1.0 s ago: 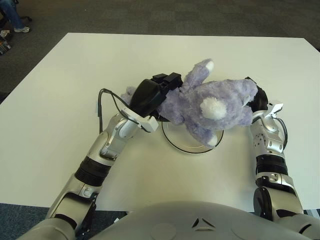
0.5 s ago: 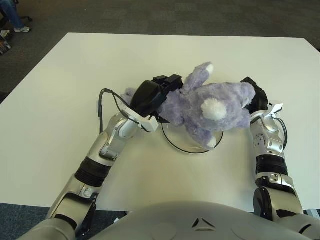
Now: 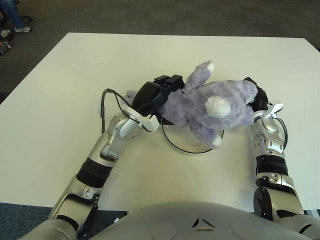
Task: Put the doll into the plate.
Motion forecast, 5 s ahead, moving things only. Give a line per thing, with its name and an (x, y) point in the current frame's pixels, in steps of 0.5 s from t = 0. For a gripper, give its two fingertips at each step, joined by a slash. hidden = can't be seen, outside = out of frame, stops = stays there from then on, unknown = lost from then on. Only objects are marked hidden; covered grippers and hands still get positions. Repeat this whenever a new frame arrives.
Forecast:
purple plush bunny doll: (204, 104) (207, 100) (209, 99) (210, 99) (207, 104) (199, 115) stops
left gripper: (176, 122)/(189, 88) (179, 125)/(191, 84) (181, 126)/(192, 82) (182, 126)/(193, 81) (181, 125)/(191, 77) (178, 124)/(186, 68) (167, 126)/(176, 68) (154, 119)/(158, 63) (122, 94)/(116, 57) (112, 85)/(111, 67) (107, 80)/(107, 72)

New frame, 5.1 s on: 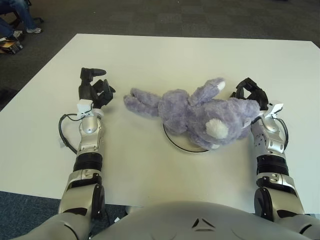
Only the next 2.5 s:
left gripper: (106, 79)/(106, 73) (110, 80)/(111, 74) (113, 82)/(116, 76) (122, 87)/(126, 82) (123, 88)/(127, 83) (124, 90)/(128, 85)

